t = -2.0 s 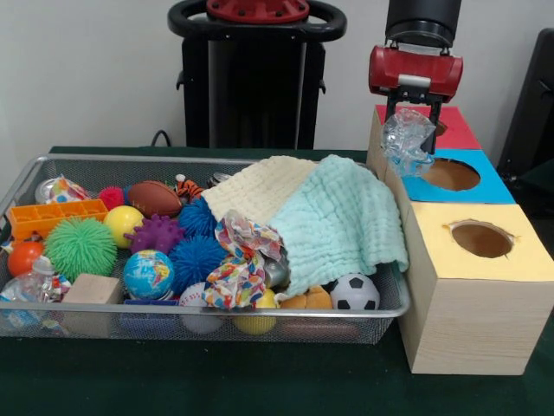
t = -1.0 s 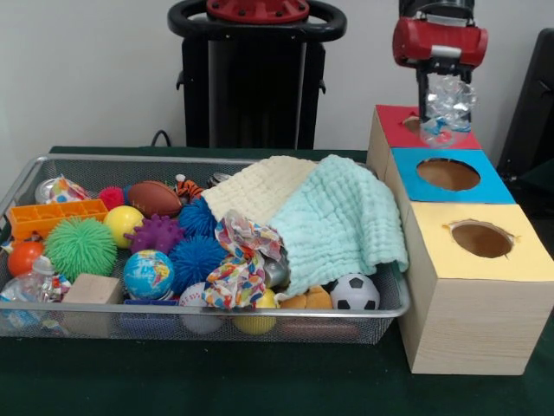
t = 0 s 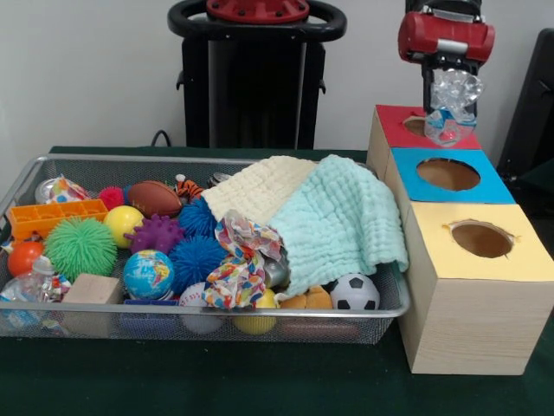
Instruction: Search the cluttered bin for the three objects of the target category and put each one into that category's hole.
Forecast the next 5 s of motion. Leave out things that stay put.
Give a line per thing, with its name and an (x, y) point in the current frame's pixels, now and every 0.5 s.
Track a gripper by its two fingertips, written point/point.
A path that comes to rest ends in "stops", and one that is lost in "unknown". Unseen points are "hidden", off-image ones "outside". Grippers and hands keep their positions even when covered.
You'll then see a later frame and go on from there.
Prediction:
crushed clear plastic bottle: (453, 107) (447, 95) (458, 100) (455, 117) (442, 132) (431, 142) (422, 148) (418, 150) (418, 148) (415, 145) (405, 138)
gripper: (454, 114)/(431, 110) (448, 101)/(425, 95) (461, 103)/(437, 98) (459, 120)/(436, 115) (444, 137)/(422, 131) (434, 148)/(412, 141) (425, 152)/(403, 145) (420, 155)/(398, 148) (420, 153)/(398, 146) (417, 149)/(395, 142) (401, 144)/(380, 136)

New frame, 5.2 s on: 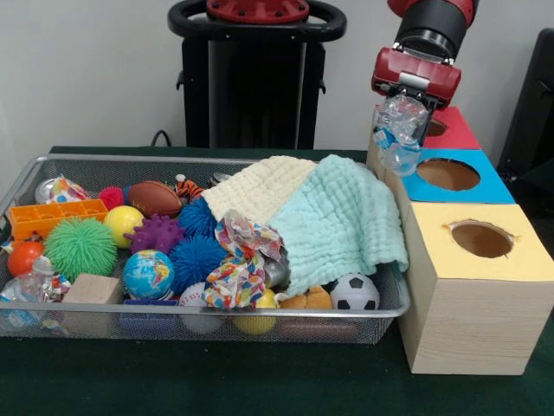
crushed clear plastic bottle: (400, 134) (481, 110) (505, 102) (492, 105) (477, 110) (461, 117) (453, 123) (442, 133) (441, 134) (438, 150) (441, 147)
gripper: (399, 139)/(377, 131) (491, 111)/(469, 105) (511, 104)/(489, 99) (494, 108)/(472, 103) (477, 114)/(455, 108) (463, 120)/(441, 114) (455, 127)/(433, 120) (444, 136)/(423, 130) (441, 138)/(421, 131) (448, 140)/(417, 129) (449, 139)/(418, 129)

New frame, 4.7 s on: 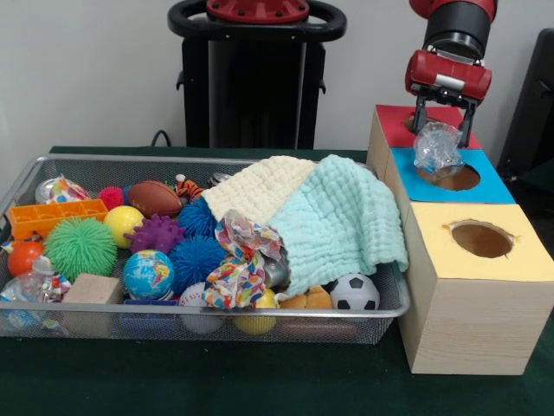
crushed clear plastic bottle: (438, 150) (444, 145) (454, 135) (457, 135) (449, 148) (444, 159) (449, 159) (447, 165) (445, 173) (448, 177) (448, 178)
gripper: (448, 140)/(417, 129) (452, 136)/(420, 126) (467, 121)/(433, 112) (469, 121)/(435, 112) (460, 138)/(427, 130) (454, 151)/(422, 142) (459, 146)/(426, 137) (455, 169)/(423, 162) (452, 178)/(420, 172) (456, 186)/(424, 181) (457, 189)/(425, 185)

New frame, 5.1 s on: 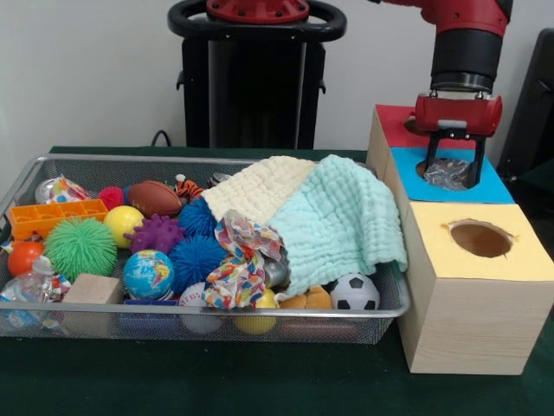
crushed clear plastic bottle: (448, 178) (449, 175) (451, 174) (454, 171) (455, 167) (455, 166) (456, 168) hidden hidden hidden hidden
gripper: (457, 187)/(426, 183) (460, 182)/(429, 178) (461, 178)/(431, 173) (462, 174)/(431, 169) (468, 166)/(438, 161) (469, 165)/(438, 161) (471, 167)/(441, 163) (480, 170)/(450, 167) (485, 171)/(454, 168) (490, 152)/(459, 149) (486, 107)/(457, 103)

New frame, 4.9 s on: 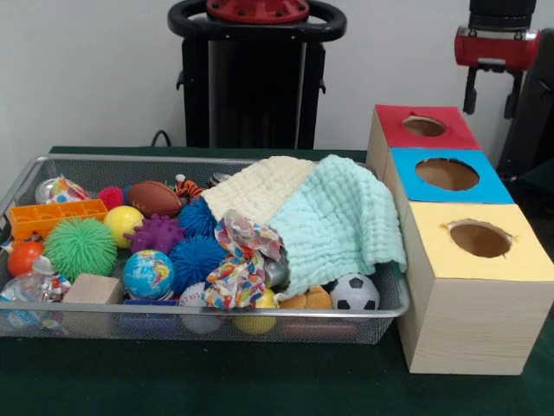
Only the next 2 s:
gripper: (497, 123)/(467, 119) (456, 112)/(427, 108) (368, 148)/(339, 142) (287, 176)/(259, 169) (240, 197)/(210, 190)

